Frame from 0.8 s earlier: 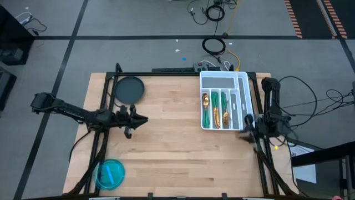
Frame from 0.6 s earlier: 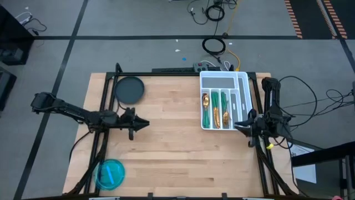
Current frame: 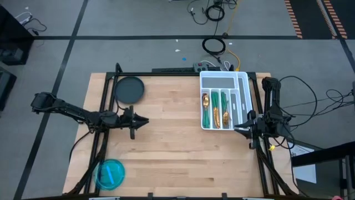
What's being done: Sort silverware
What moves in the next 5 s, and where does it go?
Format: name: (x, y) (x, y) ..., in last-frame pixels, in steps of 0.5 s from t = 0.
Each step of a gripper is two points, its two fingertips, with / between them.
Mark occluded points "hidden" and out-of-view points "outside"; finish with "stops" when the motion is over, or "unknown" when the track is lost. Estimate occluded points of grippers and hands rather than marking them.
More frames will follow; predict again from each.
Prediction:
robot's left gripper: (149, 120)/(150, 122) (147, 121)/(147, 123) (138, 118)/(137, 120) (139, 116)/(139, 118) stops
robot's right gripper: (235, 129)/(235, 126) (235, 126)/(235, 124) (235, 124)/(235, 122) (235, 133)/(235, 130) (239, 145)/(237, 142) (225, 138)/(224, 135) (220, 126)/(220, 123) (219, 120)/(220, 118) stops

